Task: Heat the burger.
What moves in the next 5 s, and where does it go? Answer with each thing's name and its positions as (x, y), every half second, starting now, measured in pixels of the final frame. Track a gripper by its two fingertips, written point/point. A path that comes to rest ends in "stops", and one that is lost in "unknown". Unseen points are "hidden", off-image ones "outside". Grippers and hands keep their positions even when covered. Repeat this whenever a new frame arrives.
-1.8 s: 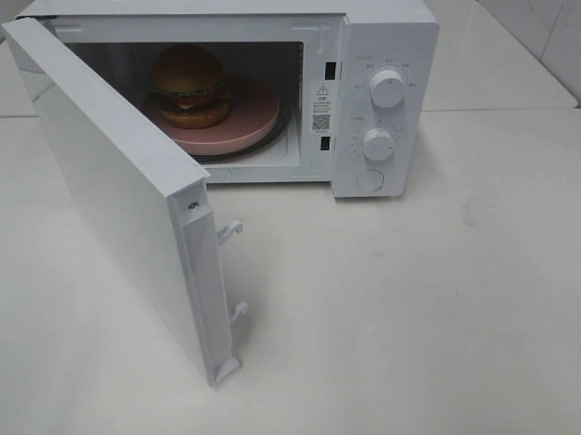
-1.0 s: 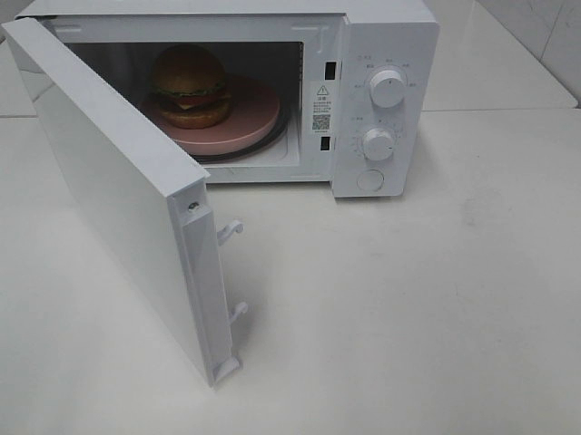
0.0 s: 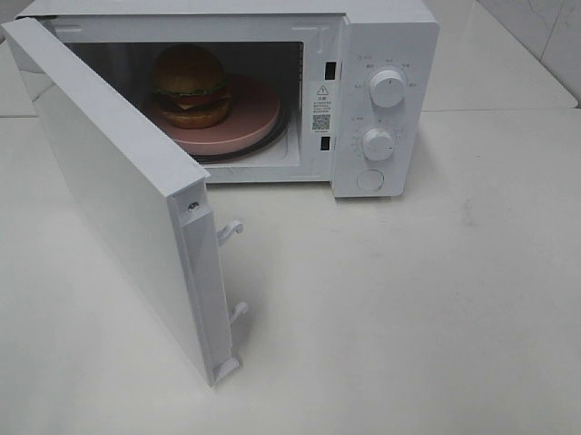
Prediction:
white microwave door: (127, 192) (127, 192) (127, 192) (127, 192) (127, 192) (145, 172) (168, 147) (191, 121) (188, 112) (187, 110) (187, 107)
left gripper: outside outside outside outside (15, 198)/(4, 159) (60, 169)/(32, 139) (115, 134)/(68, 114) (171, 99)/(104, 89) (246, 89)/(174, 83) (293, 81)/(216, 79) (297, 79)/(196, 77)

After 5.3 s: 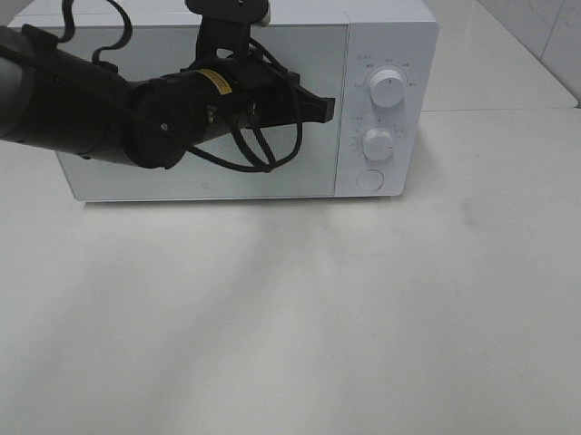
left gripper: (295, 80)/(189, 76) (280, 209)/(185, 183) (221, 279)/(131, 245) (146, 267)/(53, 241) outside outside outside outside outside outside outside

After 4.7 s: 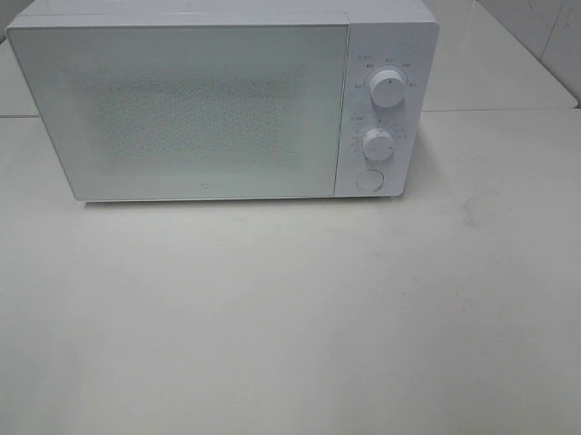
right gripper: outside outside outside outside outside (546, 154)/(579, 154) (549, 187)/(579, 190) (498, 209)/(579, 214) (431, 218)/(527, 220) (422, 201)/(516, 203) (422, 201)/(516, 203)

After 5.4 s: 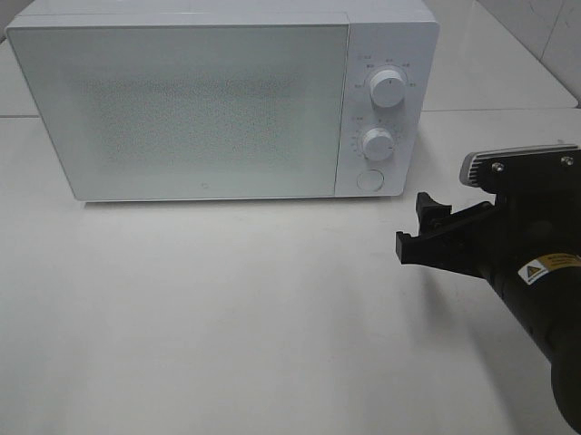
right gripper: (422, 201)/(516, 203) (395, 205)/(487, 206) (376, 173)/(461, 175) (353, 153)/(432, 155) (349, 144)/(424, 146) (347, 144)/(418, 145) (355, 144)/(402, 144) (363, 140)/(392, 148) (369, 133)/(385, 155) (375, 130)/(379, 159) (378, 130)/(375, 159)

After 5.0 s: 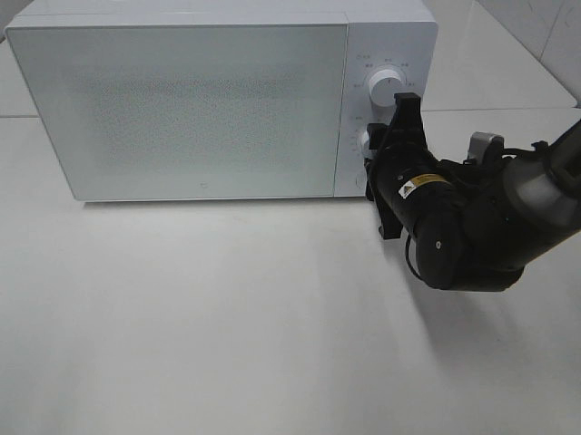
right gripper: (378, 130)/(375, 159) (368, 128)/(374, 168) (371, 122)/(389, 188) (365, 160)/(410, 178) (419, 176)/(468, 165) (473, 191)/(526, 152) outside outside outside outside outside

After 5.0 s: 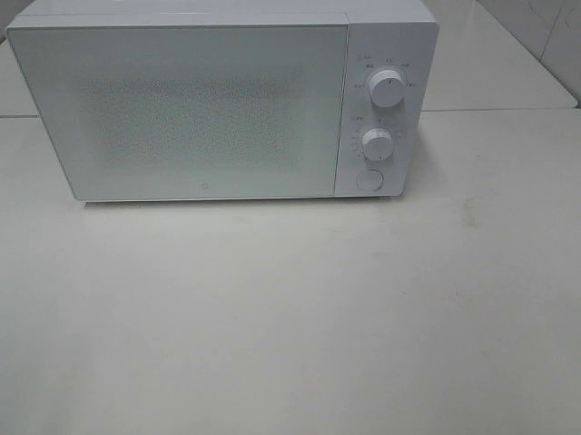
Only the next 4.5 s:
right gripper: outside outside (577, 165)/(579, 168) (514, 167)/(579, 165) (493, 167)/(570, 159) (455, 180)/(538, 173) (413, 196)/(501, 193) (392, 205)/(471, 215) (402, 204)/(454, 241) (413, 202)/(436, 267)

